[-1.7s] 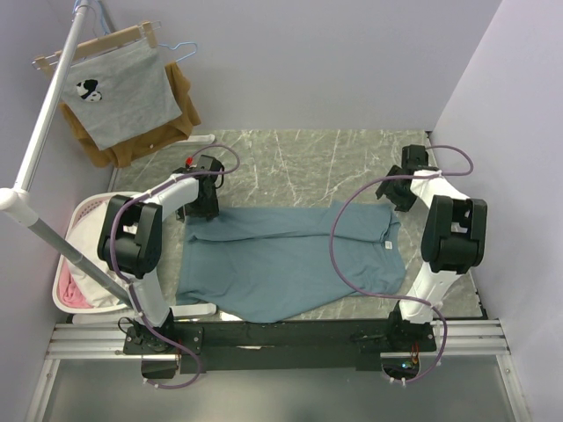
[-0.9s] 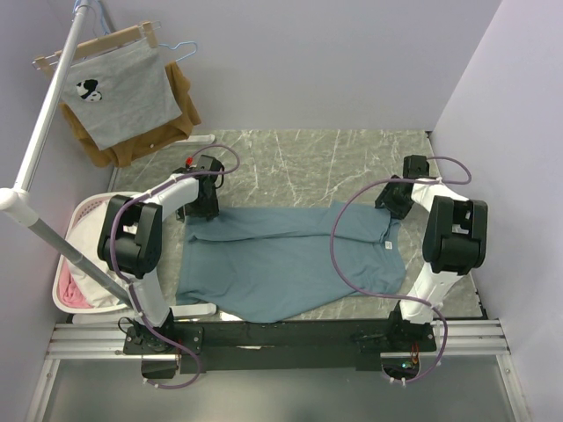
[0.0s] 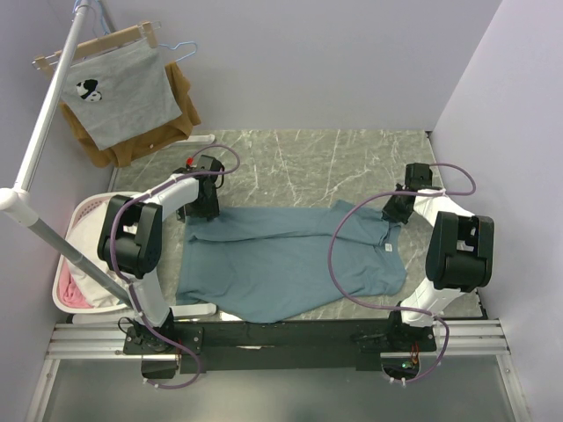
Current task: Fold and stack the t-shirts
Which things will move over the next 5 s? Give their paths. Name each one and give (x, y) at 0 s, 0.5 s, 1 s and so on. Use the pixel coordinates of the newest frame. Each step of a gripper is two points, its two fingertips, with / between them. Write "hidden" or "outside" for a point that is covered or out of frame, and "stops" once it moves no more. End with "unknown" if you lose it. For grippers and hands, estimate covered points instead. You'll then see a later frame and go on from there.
blue t-shirt: (288, 258) (288, 258) (287, 258) (287, 258) (287, 258) (282, 249) (273, 231) (266, 222) (264, 223) stops
robot's left gripper: (185, 221)/(207, 219) (185, 221)/(208, 219) (186, 221)/(209, 218) (185, 219)/(209, 217) (192, 223)/(216, 219) (192, 218)/(215, 216) (189, 194)/(212, 193) (165, 192)/(189, 189) (167, 201)/(192, 195) (156, 208)/(180, 204) (161, 200)/(185, 194)
robot's right gripper: (384, 218)/(384, 218) (377, 206)/(377, 206) (359, 256)/(360, 256) (353, 232)/(374, 246) (356, 216)/(376, 228) (358, 211)/(377, 221) (359, 182)/(379, 190) (377, 165)/(397, 175) (336, 164)/(357, 172) (347, 179)/(369, 188) (360, 184)/(382, 195)

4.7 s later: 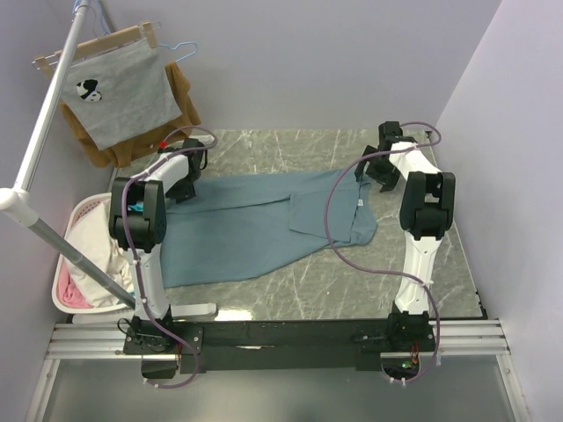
blue t-shirt: (259, 223) (259, 223) (259, 223) (259, 223) (252, 223) (246, 215) (245, 215) (245, 215) (246, 215) (249, 217) (251, 219)
robot's left gripper: (152, 206)/(176, 202) (193, 185)/(220, 178) (242, 208)/(266, 207) (243, 212)/(268, 212) stops
robot's right gripper: (358, 181)/(379, 191) (360, 199)/(382, 212) (357, 233)/(376, 246) (362, 237)/(363, 238) (349, 208)/(349, 208) (330, 170)/(331, 171) (336, 177)/(359, 188) (331, 203)/(350, 211) (331, 204)/(331, 204) (336, 208)/(336, 208) (329, 223)/(329, 224)

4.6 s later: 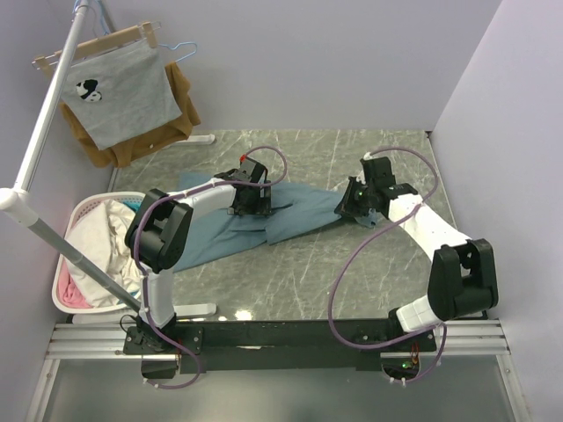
blue t-shirt: (250, 218) (251, 219) (253, 219) (253, 220) (253, 220) (255, 222) (262, 233) (269, 242) (274, 246) stops
robot's left gripper: (241, 214)/(266, 213) (241, 214)/(265, 214) (241, 214)/(265, 214) (241, 214)/(265, 214) (241, 214)/(265, 214) (239, 216)/(264, 216) (240, 216)/(264, 216) (239, 217)/(264, 217) (237, 202)/(263, 201) (238, 211)/(263, 212) (237, 206)/(262, 207)
robot's right gripper: (337, 211)/(337, 211) (327, 226)/(327, 226) (324, 222)/(333, 226) (318, 231)/(327, 235) (319, 242)/(319, 242) (325, 222)/(325, 222) (332, 258)/(332, 258) (343, 277)/(353, 283) (333, 230)/(343, 235) (339, 219)/(344, 221) (346, 213)/(348, 214)

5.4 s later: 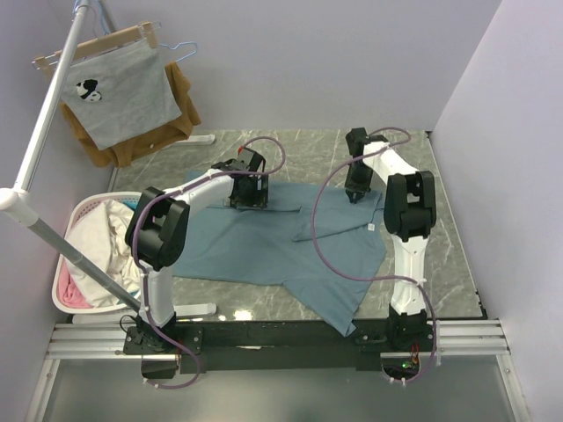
blue t-shirt: (281, 244) (289, 237) (291, 235) (292, 235) (292, 235) (292, 235) (292, 235) (292, 235) (292, 235) (293, 231) (296, 221)
robot's left gripper: (237, 207)/(262, 207) (236, 206)/(262, 206) (238, 202)/(263, 202) (236, 205)/(261, 205) (235, 204)/(261, 204) (235, 204)/(261, 204) (235, 204)/(261, 204) (236, 204)/(262, 204) (232, 202)/(258, 201) (208, 201)/(234, 197) (210, 205)/(234, 200)
robot's right gripper: (353, 202)/(355, 202) (364, 183)/(366, 183) (363, 158)/(367, 161) (323, 181)/(331, 182) (331, 193)/(340, 194) (328, 195)/(336, 195) (336, 199)/(336, 199) (345, 242)/(356, 243) (335, 204)/(358, 211) (348, 196)/(368, 203) (342, 172)/(364, 178)

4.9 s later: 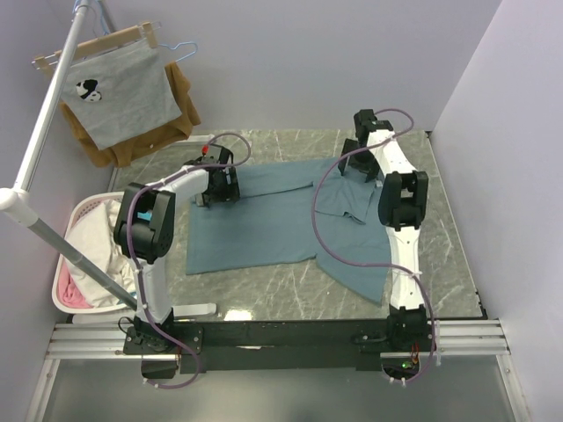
blue t-shirt: (296, 221) (296, 221) (296, 221) (296, 221) (296, 221) (296, 221) (296, 220) (295, 217) (289, 212) stops
robot's left gripper: (209, 206)/(234, 201) (200, 211)/(226, 204) (204, 237)/(230, 229) (205, 243)/(232, 235) (207, 243)/(234, 236) (211, 243)/(237, 236) (212, 244)/(238, 238) (209, 244)/(236, 237) (210, 240)/(236, 234) stops
robot's right gripper: (344, 175)/(365, 181) (354, 164)/(380, 172) (349, 249)/(373, 262) (355, 274)/(378, 292) (355, 277)/(381, 295) (359, 285)/(383, 305) (365, 292)/(371, 298) (368, 263)/(368, 263) (383, 216)/(384, 217) (365, 192)/(385, 206) (346, 225)/(361, 234)

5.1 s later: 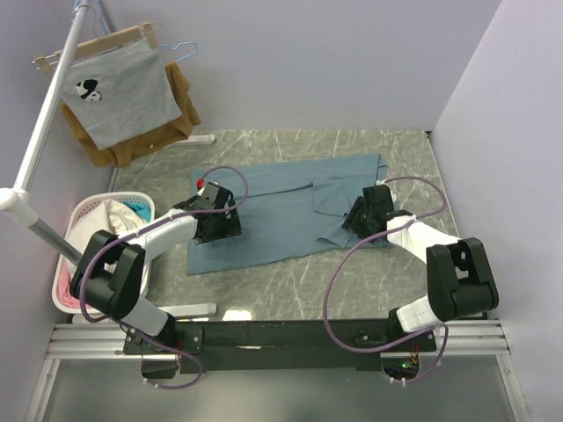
blue t-shirt: (289, 211) (289, 211) (289, 211) (289, 211) (289, 211) (289, 211) (289, 209) (291, 205) (292, 201) (294, 199) (295, 198)
robot's left gripper: (210, 239)/(237, 233) (210, 241)/(236, 234) (207, 250)/(234, 243) (195, 271)/(221, 256) (177, 279)/(200, 259) (187, 268)/(196, 261) (194, 260)/(194, 260) (187, 241)/(187, 241) (186, 232)/(186, 232) (193, 207)/(194, 207) (168, 217)/(191, 202)
robot's right gripper: (344, 226)/(359, 234) (346, 229)/(347, 230) (351, 223)/(351, 223) (348, 227)/(348, 227) (346, 230)/(346, 230) (348, 228)/(348, 228) (358, 225)/(358, 225) (373, 227)/(373, 227) (373, 223)/(373, 223) (363, 194)/(363, 194) (356, 176)/(371, 183)

